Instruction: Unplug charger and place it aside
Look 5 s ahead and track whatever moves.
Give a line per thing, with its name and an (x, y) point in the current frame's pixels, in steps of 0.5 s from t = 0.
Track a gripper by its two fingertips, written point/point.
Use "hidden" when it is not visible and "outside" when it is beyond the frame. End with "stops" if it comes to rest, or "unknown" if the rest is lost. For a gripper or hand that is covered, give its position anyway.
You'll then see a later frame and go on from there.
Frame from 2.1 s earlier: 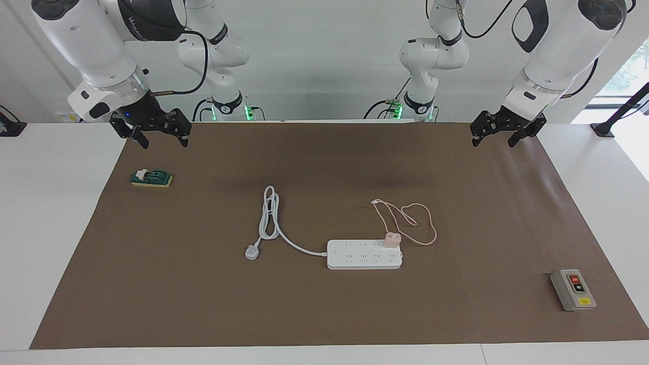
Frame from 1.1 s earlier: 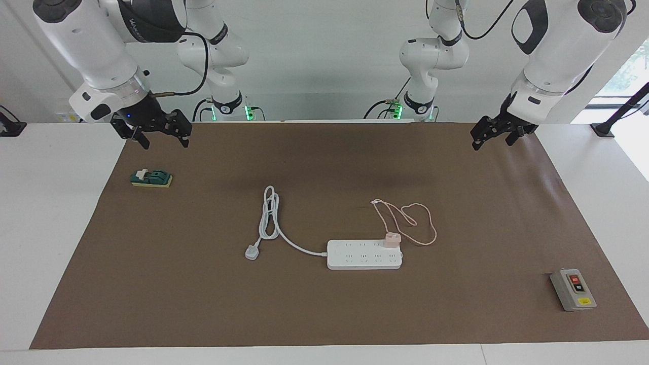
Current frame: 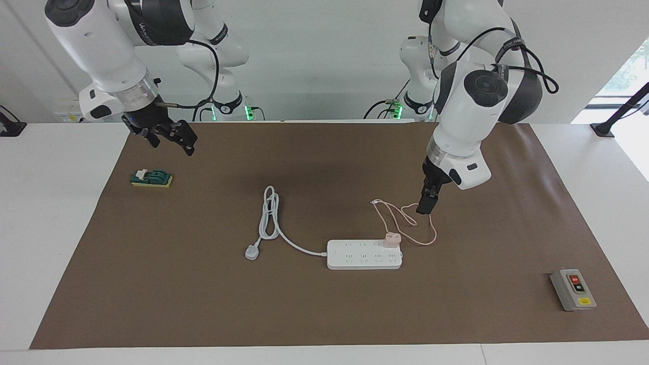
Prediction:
robot's left gripper: (423, 209)/(430, 183) (408, 236)/(406, 208) (404, 246)/(400, 217) (401, 245)/(396, 218) (395, 248)/(390, 222) (397, 251)/(391, 225) (396, 252)/(391, 226) (392, 249)/(390, 233) stops
robot's right gripper: (156, 145)/(188, 152) (204, 149)/(219, 171) (247, 166)/(251, 194) (273, 180)/(276, 207) (291, 205)/(293, 232) (303, 217)/(307, 244) (322, 224)/(324, 251) (322, 228)/(327, 255) (323, 228)/(329, 254) (328, 230)/(336, 255) (328, 235)/(335, 261)

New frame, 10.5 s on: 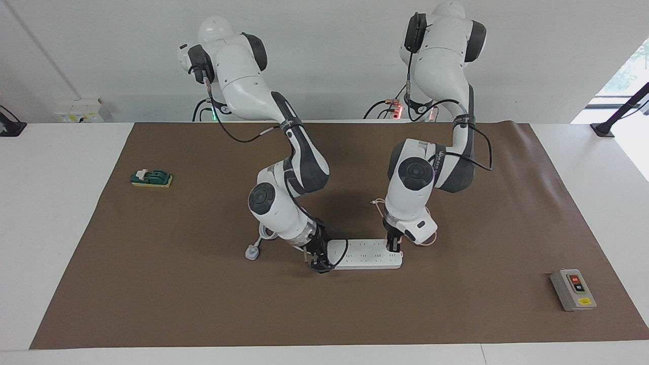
pink charger with cable: (392, 240) (394, 239) (417, 215) (431, 208) (448, 196) (460, 182) (462, 184) (467, 183) (472, 185) stops
robot's left gripper: (392, 246)/(392, 237) (392, 245)/(392, 236) (416, 219)/(415, 209) (428, 209)/(431, 201) (447, 198)/(455, 192) (455, 179)/(464, 177) (456, 180)/(464, 179) (463, 181)/(471, 180) (467, 178)/(490, 178) (481, 174)/(506, 174) (496, 159)/(524, 156)
robot's right gripper: (329, 243)/(331, 267) (329, 243)/(331, 267) (329, 243)/(331, 268) (329, 243)/(331, 267) (326, 234)/(330, 261) (281, 226)/(294, 249) (240, 210)/(261, 228) (199, 185)/(224, 200) (183, 172)/(211, 184) (181, 164)/(209, 176) (182, 163)/(210, 175)

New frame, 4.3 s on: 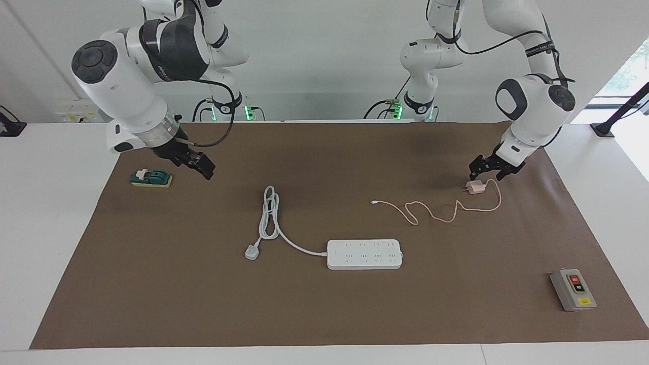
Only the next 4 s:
robot's left gripper: (474, 178)/(499, 178) (492, 163)/(519, 161) (485, 147)/(513, 142) (481, 147)/(510, 142) (493, 143)/(522, 137) (489, 152)/(518, 147) (479, 155)/(509, 151) stops
robot's right gripper: (181, 164)/(209, 176) (182, 164)/(210, 176) (175, 162)/(206, 172) (167, 162)/(200, 168) (154, 156)/(187, 161) (146, 141)/(177, 146) (137, 149)/(170, 152) (136, 143)/(169, 146) (132, 133)/(165, 136)

